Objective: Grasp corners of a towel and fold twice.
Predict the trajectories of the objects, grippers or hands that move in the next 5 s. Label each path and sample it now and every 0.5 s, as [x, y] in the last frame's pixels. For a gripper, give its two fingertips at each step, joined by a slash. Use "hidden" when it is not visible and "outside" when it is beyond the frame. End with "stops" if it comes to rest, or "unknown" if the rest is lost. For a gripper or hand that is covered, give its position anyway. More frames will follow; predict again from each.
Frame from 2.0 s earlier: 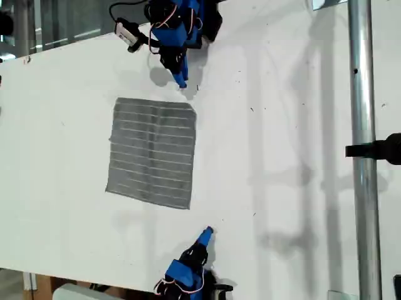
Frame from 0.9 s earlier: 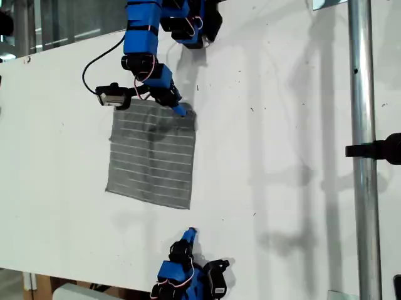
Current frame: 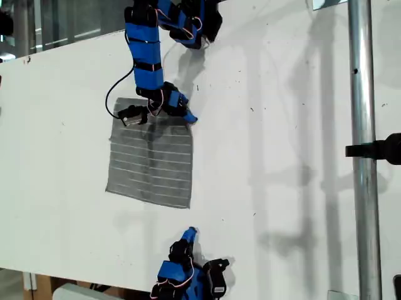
gray striped towel: [151, 152] [152, 152] [152, 151] [152, 150] [152, 149] [153, 149] [154, 149] [154, 148] [155, 147] [154, 147] [159, 149]
robot's left gripper: [193, 226]/[194, 227] [196, 227]/[196, 227] [196, 227]/[196, 227] [196, 227]/[196, 227] [183, 231]/[183, 231] [171, 204]/[163, 214] [178, 197]/[165, 208] [181, 190]/[173, 202] [184, 194]/[175, 206] [187, 192]/[186, 193] [193, 196]/[193, 196]
robot's right gripper: [186, 105]/[181, 92] [180, 106]/[174, 91] [180, 106]/[175, 91] [183, 107]/[182, 107] [183, 109]/[183, 109] [186, 111]/[185, 111] [185, 113]/[185, 113] [184, 112]/[184, 112] [185, 109]/[185, 109] [183, 110]/[183, 110] [191, 109]/[191, 109]

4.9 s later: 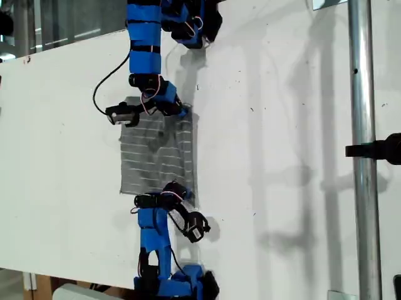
gray striped towel: [157, 148] [166, 150] [149, 145] [154, 146] [157, 147] [157, 147] [157, 147] [158, 148] [158, 148] [157, 153] [158, 146]
robot's left gripper: [190, 194]/[190, 194] [182, 199]/[181, 200] [134, 190]/[134, 190] [158, 190]/[158, 190] [154, 201]/[147, 216] [164, 220]/[156, 239] [175, 225]/[169, 241] [180, 228]/[173, 244] stops
robot's right gripper: [184, 109]/[184, 109] [183, 108]/[183, 108] [134, 96]/[134, 96] [163, 98]/[163, 97] [157, 85]/[156, 69] [157, 81]/[160, 61] [161, 90]/[165, 71] [161, 106]/[165, 90] [163, 85]/[167, 64] [169, 100]/[169, 79] [163, 114]/[164, 110]

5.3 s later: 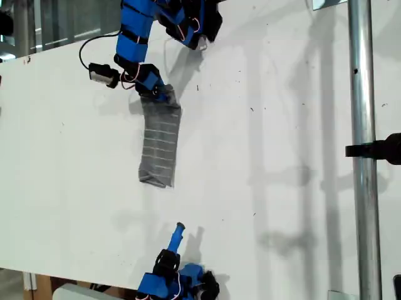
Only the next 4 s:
gray striped towel: [160, 136] [164, 130] [159, 142] [156, 148] [158, 149] stops
robot's left gripper: [180, 231]/[175, 244] [181, 231]/[175, 243] [184, 233]/[179, 243] [184, 232]/[179, 240] [182, 228]/[181, 229] [185, 228]/[184, 229] [189, 225]/[188, 227] [198, 220]/[197, 222] [203, 228]/[202, 230]
robot's right gripper: [162, 96]/[163, 96] [158, 103]/[158, 103] [147, 142]/[147, 142] [129, 160]/[130, 156] [125, 129]/[125, 127] [141, 156]/[141, 142] [117, 146]/[119, 141] [169, 95]/[169, 95] [181, 79]/[182, 77]

